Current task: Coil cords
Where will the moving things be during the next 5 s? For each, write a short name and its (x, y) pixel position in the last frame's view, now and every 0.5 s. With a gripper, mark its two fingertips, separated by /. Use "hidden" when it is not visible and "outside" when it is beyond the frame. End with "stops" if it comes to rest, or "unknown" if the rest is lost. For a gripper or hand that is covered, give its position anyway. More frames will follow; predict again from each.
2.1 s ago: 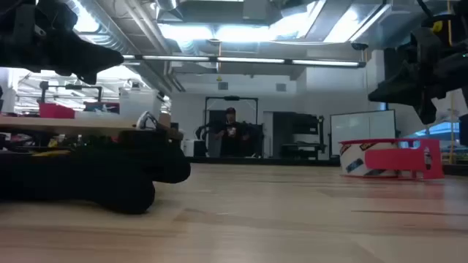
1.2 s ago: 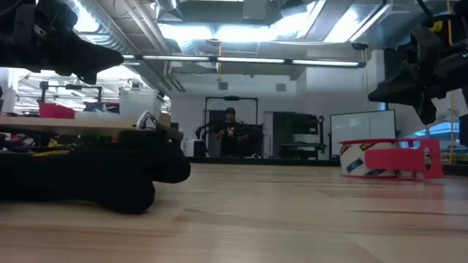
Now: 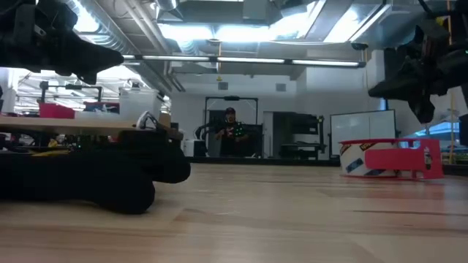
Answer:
robot's left gripper: (123, 61)/(121, 59) (123, 62)/(121, 58) (126, 65)/(124, 62) (117, 85)/(117, 83) (129, 42)/(128, 40) (105, 109)/(109, 101) (76, 93)/(78, 82) (44, 118)/(46, 115) (28, 138)/(32, 140) (84, 150)/(93, 146) (120, 143)/(129, 137)
robot's right gripper: (369, 93)/(369, 94) (365, 39)/(365, 40) (362, 49)/(362, 51) (358, 61)/(358, 65) (352, 69)/(353, 79) (349, 56)/(349, 67) (340, 65)/(341, 77) (322, 75)/(324, 86) (318, 65)/(319, 77) stops

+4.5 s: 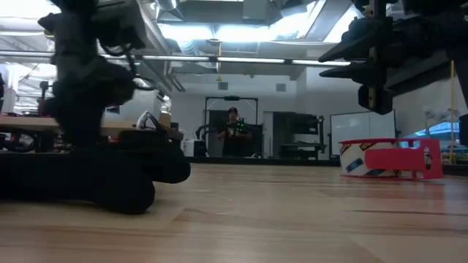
dark gray spool: hidden hidden hidden (174, 164) (200, 164) (207, 164) stops
yellow cord: hidden hidden hidden (175, 167) (201, 167) (208, 167) stops
robot's left gripper: (84, 150)/(93, 146) (120, 143)/(129, 137) (126, 153)/(137, 144) (150, 162)/(160, 150) (175, 155)/(176, 154) (191, 150)/(191, 149) (211, 133)/(211, 133) (211, 132)/(214, 128) (155, 60)/(156, 54) (97, 85)/(103, 75) (122, 129)/(130, 115)
robot's right gripper: (321, 64)/(322, 77) (321, 64)/(322, 76) (321, 63)/(322, 76) (321, 63)/(322, 76) (320, 63)/(322, 75) (310, 66)/(312, 77) (309, 67)/(311, 78) (309, 66)/(311, 77) (312, 50)/(313, 62) (314, 45)/(315, 57) (313, 42)/(314, 54)

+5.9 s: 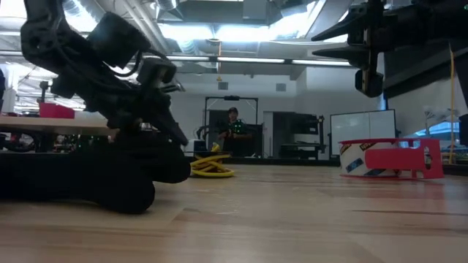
dark gray spool: (208, 164) (216, 164) (224, 159) (222, 155) (219, 164) (219, 164) (221, 164) (230, 164) (233, 155) (236, 112) (233, 64)
yellow cord: (208, 167) (218, 167) (226, 163) (225, 160) (222, 166) (222, 166) (224, 166) (233, 166) (236, 162) (236, 125) (234, 101)
robot's left gripper: (176, 159)/(184, 146) (192, 159)/(199, 147) (198, 152)/(198, 152) (195, 150)/(195, 150) (193, 157)/(199, 146) (198, 156)/(204, 144) (199, 162)/(207, 150) (209, 156)/(212, 150) (214, 146)/(214, 146) (222, 92)/(222, 92) (213, 54)/(213, 54)
robot's right gripper: (313, 42)/(314, 55) (314, 44)/(314, 56) (314, 43)/(314, 55) (314, 43)/(314, 55) (314, 43)/(314, 55) (314, 43)/(314, 55) (314, 43)/(314, 55) (314, 43)/(314, 55) (313, 42)/(314, 54) (312, 40)/(312, 52) (278, 37)/(279, 49)

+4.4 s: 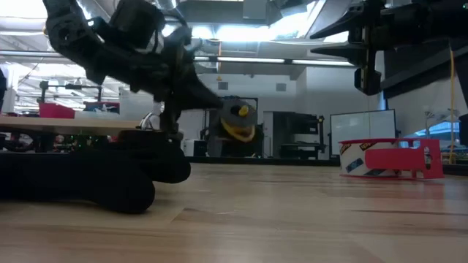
dark gray spool: (237, 121) (233, 74) (230, 60) (225, 45) (225, 40) (225, 38) (225, 38) (225, 40) (230, 48) (247, 57) (241, 53)
yellow cord: (237, 129) (234, 106) (239, 112) (240, 106) (240, 102) (241, 101) (241, 101) (241, 99) (242, 104) (249, 111) (248, 109)
robot's left gripper: (222, 105)/(222, 105) (214, 55)/(214, 55) (210, 51)/(210, 51) (201, 35)/(201, 35) (202, 33)/(202, 33) (203, 31)/(203, 31) (203, 31)/(203, 31) (207, 36)/(205, 33) (214, 57)/(212, 46) (213, 84)/(213, 74) (228, 99)/(231, 96)
robot's right gripper: (312, 40)/(312, 52) (291, 36)/(292, 49) (260, 43)/(263, 54) (258, 38)/(261, 49) (255, 27)/(257, 38) (251, 21)/(252, 33) (238, 30)/(239, 42) (238, 34)/(238, 36) (243, 46)/(243, 46) (259, 56)/(259, 56) (252, 53)/(252, 53)

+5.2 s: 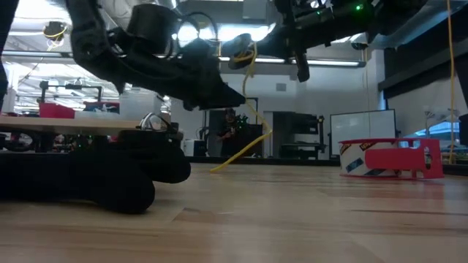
dark gray spool: (238, 51) (238, 50) (242, 56) (246, 65) (242, 64) (244, 54) (252, 65) (253, 80) (257, 85) (257, 87) (252, 85)
yellow cord: (247, 108) (247, 107) (260, 102) (256, 96) (212, 96) (209, 85) (233, 86) (245, 72) (231, 57) (224, 46) (219, 49)
robot's left gripper: (241, 104)/(245, 101) (254, 101)/(258, 98) (261, 94)/(262, 93) (270, 59)/(270, 59) (210, 86)/(211, 86) (198, 110)/(198, 110) (240, 94)/(240, 94) (244, 57)/(244, 57) (214, 44)/(214, 44) (201, 10)/(201, 10) (190, 20)/(190, 20)
robot's right gripper: (251, 50)/(251, 50) (251, 48)/(251, 48) (255, 55)/(255, 55) (255, 68)/(255, 68) (253, 61)/(253, 61) (258, 53)/(258, 53) (265, 64)/(265, 64) (264, 75)/(264, 75) (267, 80)/(267, 80) (268, 82)/(268, 82) (262, 82)/(262, 82)

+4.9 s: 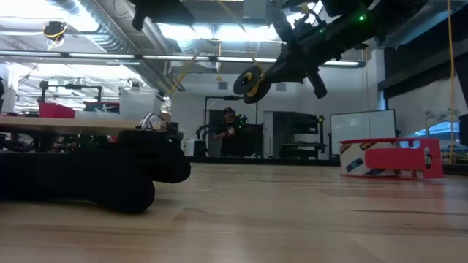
dark gray spool: (252, 85) (253, 86) (253, 72) (257, 77) (258, 91) (256, 96) (252, 91) (244, 51) (246, 45) (257, 68) (266, 85)
yellow cord: (221, 49) (211, 48) (180, 68) (213, 76) (237, 58) (238, 49) (218, 50) (169, 52) (162, 53) (189, 54) (210, 55)
robot's left gripper: (194, 21)/(194, 21) (175, 10)/(175, 10) (150, 60)/(150, 60) (214, 65)/(214, 65) outside outside (177, 14)/(177, 14) (124, 44)/(124, 44) (113, 78)/(113, 78) (163, 54)/(163, 54) outside
robot's right gripper: (262, 81)/(262, 81) (263, 83)/(263, 83) (263, 66)/(263, 66) (268, 72)/(268, 72) (268, 87)/(268, 87) (267, 94)/(267, 94) (263, 90)/(263, 90) (249, 59)/(249, 59) (249, 20)/(249, 20) (269, 63)/(269, 63) (279, 84)/(279, 84)

